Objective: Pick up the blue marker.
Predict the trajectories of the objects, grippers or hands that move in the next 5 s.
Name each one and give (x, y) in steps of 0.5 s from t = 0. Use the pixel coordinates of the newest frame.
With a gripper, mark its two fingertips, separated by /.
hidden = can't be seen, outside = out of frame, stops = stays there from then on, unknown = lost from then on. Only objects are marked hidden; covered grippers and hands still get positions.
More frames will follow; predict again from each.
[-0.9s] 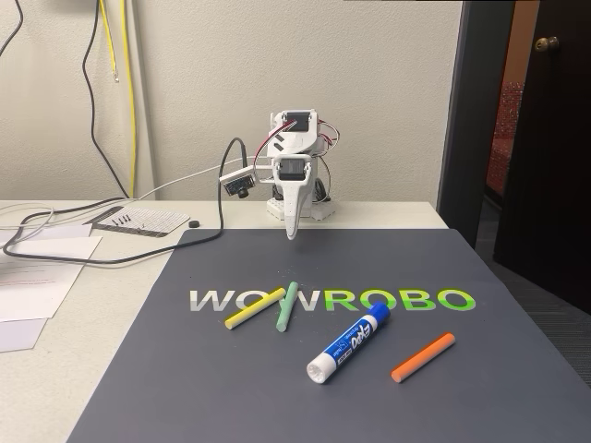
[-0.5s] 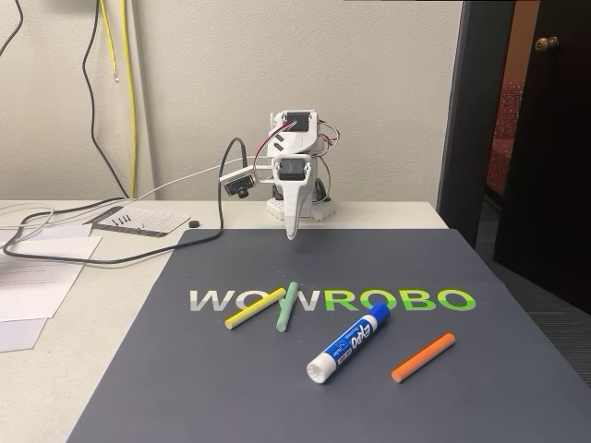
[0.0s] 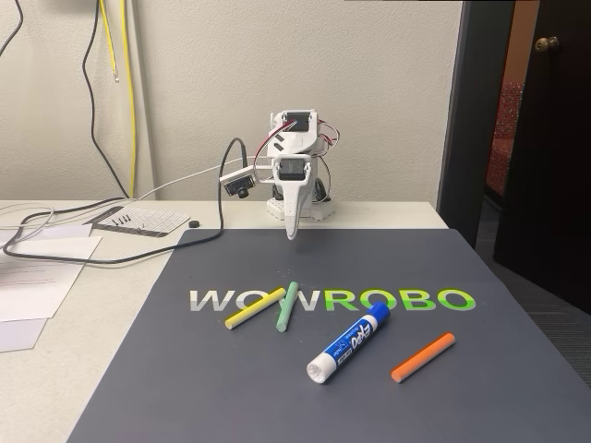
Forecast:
blue marker: (348, 343) (348, 343) (348, 343) (348, 343) (348, 343) (348, 343) (348, 343) (348, 343) (345, 342) (341, 341) (337, 339)
gripper: (291, 239)/(291, 239) (293, 236)/(293, 236) (293, 236)/(293, 236) (301, 202)/(301, 202) (332, 229)/(338, 228) (354, 285)/(378, 290) (359, 309)/(390, 314) (358, 335)/(391, 340) (352, 340)/(381, 341) (351, 342)/(378, 342) (334, 341)/(359, 342)

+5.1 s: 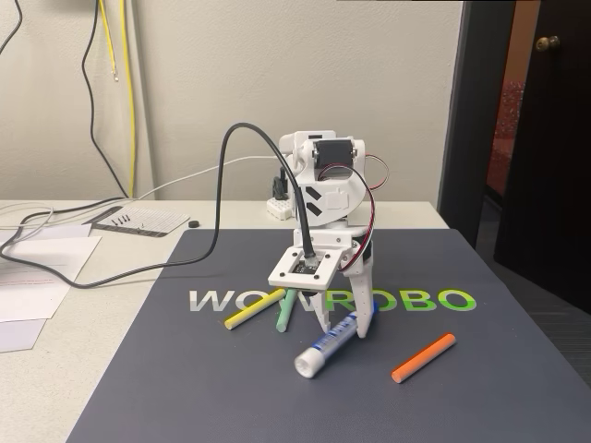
blue marker: (336, 339) (326, 335) (326, 335) (336, 339) (340, 341) (331, 341) (326, 321) (350, 181) (344, 100) (328, 129) (313, 157)
gripper: (332, 337)/(355, 339) (329, 323)/(348, 326) (331, 325)/(344, 327) (333, 332)/(352, 334) (332, 342)/(354, 344) (331, 340)/(343, 341) (336, 315)/(345, 316) (369, 173)/(377, 169) (333, 79)/(335, 72) (319, 136)/(319, 130) (310, 186)/(309, 181)

